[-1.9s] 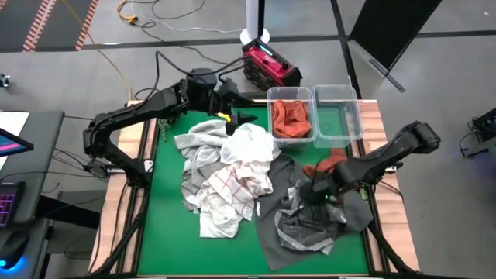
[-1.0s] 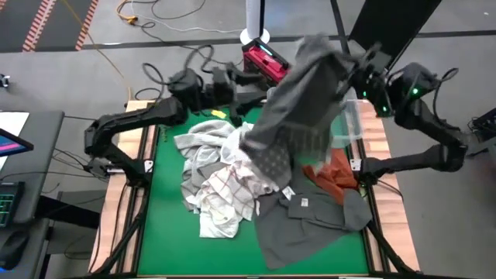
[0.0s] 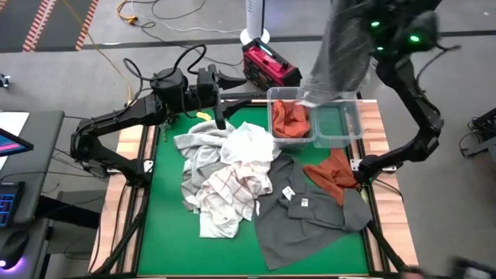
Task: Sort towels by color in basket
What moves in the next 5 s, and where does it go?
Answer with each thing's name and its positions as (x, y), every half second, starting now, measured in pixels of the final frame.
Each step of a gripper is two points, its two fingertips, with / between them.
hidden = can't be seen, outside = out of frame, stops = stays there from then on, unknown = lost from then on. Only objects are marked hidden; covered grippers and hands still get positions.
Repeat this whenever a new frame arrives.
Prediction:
gray patterned towel: (341, 54) (279, 56) (290, 87) (284, 105) (280, 110) (279, 112) (282, 114) (284, 116) (287, 117) (290, 115) (295, 115)
robot's left gripper: (248, 82)/(251, 100) (236, 73)/(243, 91) (222, 73)/(231, 90) (233, 77)/(242, 91) (225, 76)/(234, 90) (221, 79)/(229, 93) (221, 79)/(229, 94) (221, 80)/(229, 95) (220, 85)/(228, 99) stops
robot's right gripper: outside (284, 12)/(284, 12) (316, 53)/(316, 53) (309, 80)/(309, 80) (285, 119)/(285, 119) (291, 129)/(291, 128) (296, 121)/(300, 109) (265, 107)/(271, 94) (258, 105)/(262, 96) (277, 92)/(277, 92) (295, 123)/(295, 123)

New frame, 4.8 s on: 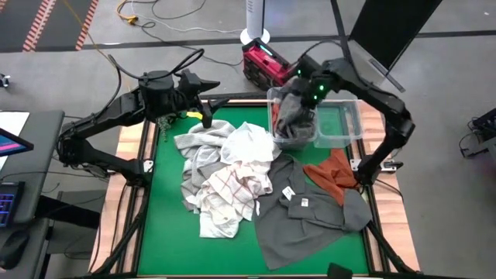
orange towel: (333, 174) (333, 174) (333, 174) (333, 174) (333, 174) (333, 174) (333, 174) (333, 174) (333, 175) (313, 170) (297, 133)
robot's left gripper: (220, 84)/(229, 99) (220, 86)/(228, 100) (219, 85)/(228, 100) (218, 84)/(227, 98) (217, 85)/(226, 99) (217, 86)/(226, 99) (218, 85)/(226, 100) (218, 86)/(226, 102) (218, 85)/(226, 102) (259, 110)/(262, 125) (269, 104)/(271, 120)
robot's right gripper: (302, 108)/(302, 108) (288, 126)/(288, 125) (294, 120)/(295, 117) (301, 118)/(307, 106) (291, 121)/(294, 109) (292, 135)/(294, 124) (302, 118)/(307, 107) (313, 174)/(316, 161) (333, 184)/(336, 176) (309, 172)/(309, 172) (304, 111)/(304, 111)

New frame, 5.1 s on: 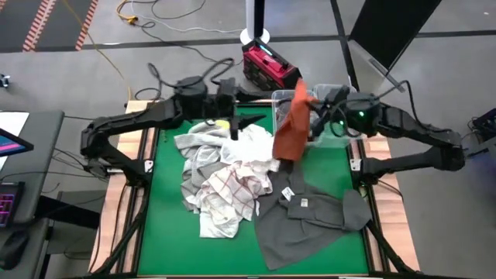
gray patterned towel: (296, 121) (296, 121) (296, 121) (296, 121) (292, 123) (275, 127) (281, 127) (286, 124) (291, 122) stops
orange towel: (294, 124) (312, 74) (288, 107) (295, 121) (290, 127) (272, 132) (277, 133) (284, 127) (290, 122) stops
clear plastic bin: (296, 119) (296, 119) (296, 119) (296, 119) (292, 120) (275, 124) (281, 125) (286, 122) (291, 119) stops
white towel: (249, 145) (249, 145) (249, 145) (249, 145) (247, 145) (239, 147) stops
robot's left gripper: (264, 98)/(266, 115) (243, 90)/(249, 106) (238, 92)/(244, 108) (238, 93)/(244, 109) (231, 98)/(236, 114) (215, 89)/(222, 105) (215, 89)/(223, 104) (219, 89)/(227, 104) (219, 89)/(227, 104) (218, 90)/(226, 105) (219, 96)/(226, 113)
robot's right gripper: (307, 102)/(307, 102) (312, 68)/(313, 68) (292, 95)/(292, 95) (308, 109)/(309, 108) (294, 128)/(294, 126) (266, 131)/(268, 124) (284, 136)/(287, 126) (288, 122)/(296, 113) (288, 111)/(297, 103) (275, 125)/(278, 113) (273, 177)/(275, 165)

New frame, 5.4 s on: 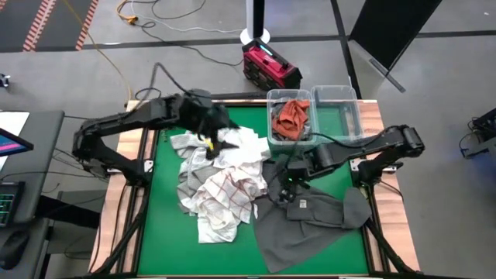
dark gray cloth: (301, 217) (301, 217) (301, 217) (301, 216) (303, 207) (301, 181) (288, 141) (275, 120) (273, 123) (271, 126) (267, 126)
robot's left gripper: (240, 131)/(238, 147) (270, 196)/(265, 212) (275, 204)/(276, 217) (271, 204)/(271, 213) (272, 197)/(272, 197) (291, 145)/(291, 145) (280, 76)/(280, 76) (254, 42)/(254, 42) (247, 37)/(247, 37) (258, 54)/(258, 54) (257, 58)/(257, 58)
robot's right gripper: (281, 186)/(287, 175) (311, 192)/(319, 181) (308, 194)/(316, 184) (306, 194)/(314, 183) (304, 194)/(312, 183) (301, 186)/(309, 175) (291, 158)/(301, 149) (282, 116)/(294, 107) (288, 82)/(299, 70) (267, 86)/(272, 71) (244, 102)/(247, 89)

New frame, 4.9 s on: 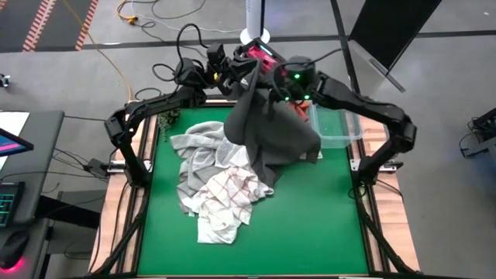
dark gray cloth: (269, 128) (260, 117) (259, 112) (293, 78) (299, 80) (292, 78) (266, 83) (259, 94) (287, 111) (283, 120) (282, 121)
robot's left gripper: (258, 60)/(258, 60) (242, 40)/(242, 40) (246, 32)/(246, 34) (245, 26)/(243, 38) (240, 23)/(239, 35) (237, 20)/(236, 30) (232, 20)/(232, 30) (233, 23)/(232, 33) (233, 23)/(232, 33) (237, 27)/(235, 38) (237, 36)/(236, 46)
robot's right gripper: (246, 99)/(249, 86) (245, 104)/(248, 92) (252, 93)/(252, 93) (295, 41)/(295, 40) (300, 38)/(301, 38) (300, 36)/(301, 36) (269, 33)/(269, 32) (283, 59)/(284, 58) (322, 78)/(322, 78) (307, 100)/(307, 100) (282, 115)/(282, 115)

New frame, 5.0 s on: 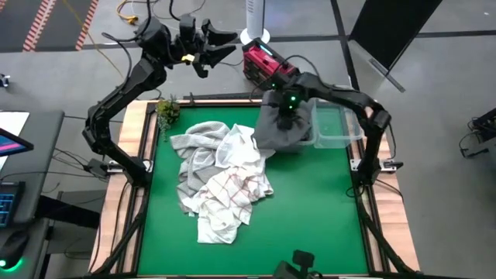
dark gray cloth: (282, 121) (282, 119) (284, 121) (285, 122) (285, 122) (285, 123) (285, 122) (289, 119) (294, 117) (288, 118) (285, 118)
robot's left gripper: (237, 36)/(236, 46) (240, 46)/(239, 55) (241, 54)/(241, 64) (244, 58)/(244, 68) (241, 54)/(242, 63) (236, 47)/(238, 56) (236, 49)/(238, 58) (237, 52)/(239, 60) stops
robot's right gripper: (282, 115)/(282, 115) (279, 127)/(279, 126) (290, 125)/(292, 119) (296, 113)/(300, 100) (283, 152)/(280, 137) (281, 158)/(277, 144) (273, 144)/(273, 143) (305, 112)/(305, 111) (346, 110)/(346, 110) (306, 124)/(306, 123) (291, 112)/(291, 112)

